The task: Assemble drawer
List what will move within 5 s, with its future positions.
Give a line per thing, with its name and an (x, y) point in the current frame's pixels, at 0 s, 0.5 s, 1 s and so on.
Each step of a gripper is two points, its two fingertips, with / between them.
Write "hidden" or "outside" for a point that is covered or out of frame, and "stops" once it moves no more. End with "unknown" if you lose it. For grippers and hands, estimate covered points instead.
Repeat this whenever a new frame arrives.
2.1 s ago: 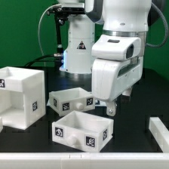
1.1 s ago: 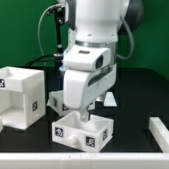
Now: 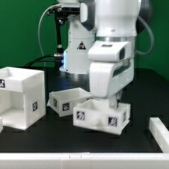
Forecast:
small white drawer with knob: (102, 116) (116, 100) (128, 95) (131, 100) (129, 103) (127, 104) stops
gripper: (112, 110)/(112, 110) (128, 91)/(128, 91) (140, 88)/(141, 88) (144, 92)/(144, 92) (138, 97)/(139, 97) (116, 82)/(123, 78) (103, 75)/(114, 69) (76, 63)/(90, 58) (64, 61)/(79, 55) (30, 66)/(43, 59) (24, 64)/(39, 59)

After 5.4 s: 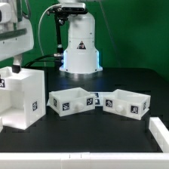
large white drawer housing: (20, 98) (20, 98) (20, 97) (18, 94) (49, 89) (87, 85) (92, 92) (105, 104) (127, 119) (132, 120) (137, 122)
gripper: outside/(14, 70) (0, 89)/(16, 80) (7, 86)/(10, 84) (5, 83)/(6, 83) (13, 60)/(14, 60) (64, 59)/(66, 59) (70, 65)/(71, 65) (86, 88)/(88, 87) (103, 101)/(105, 101) (103, 102)/(105, 102) (107, 106)/(109, 106)

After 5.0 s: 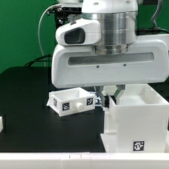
large white drawer housing: (137, 122) (144, 122) stops
gripper: (107, 106)/(109, 106) (118, 106)/(120, 106) (110, 106)/(127, 106) (88, 79)/(123, 77) (86, 61)/(120, 59) (79, 63)/(112, 61) (67, 70)/(95, 68) (62, 76)/(89, 73) (52, 90)/(76, 87) (50, 94)/(74, 92) (40, 107)/(63, 104)

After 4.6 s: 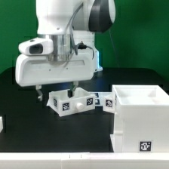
small white drawer with knob: (72, 102) (72, 102) (70, 102) (68, 103) (66, 104) (64, 105) (65, 107) (63, 111) (55, 115) (51, 124) (50, 132)
gripper: (48, 96)/(71, 93) (40, 109)/(63, 106) (48, 108)/(56, 107) (51, 107)/(52, 107) (48, 106)/(50, 106) (48, 106)/(50, 106) (49, 103)/(50, 103) (49, 105)/(50, 105) (42, 110)/(42, 110) (44, 119)/(43, 119) (54, 122)/(53, 123)

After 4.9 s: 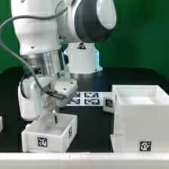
gripper: (54, 122)/(53, 123) (57, 118)/(50, 127) (54, 104)/(56, 113) (51, 105)/(64, 111) (44, 106)/(71, 107) (42, 107)/(71, 104) (46, 107)/(70, 102) (48, 114)/(60, 106) (47, 120)/(58, 111) (47, 126)/(58, 116) (51, 122)/(53, 120)

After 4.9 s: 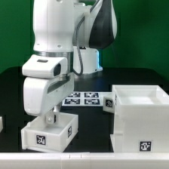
small white drawer with knob: (50, 131) (57, 130) (66, 131) (80, 133) (92, 134) (98, 134) (100, 136) (99, 136) (98, 136) (99, 136) (100, 136)
gripper: (50, 123)/(54, 119) (54, 120)/(55, 120) (63, 120)/(63, 119) (66, 120)/(66, 119) (80, 123)/(80, 122) (85, 124)/(85, 123) (86, 126)/(86, 125) (85, 127)/(85, 126) (85, 127)/(85, 126) (84, 127)/(84, 126) (87, 127)/(87, 126)

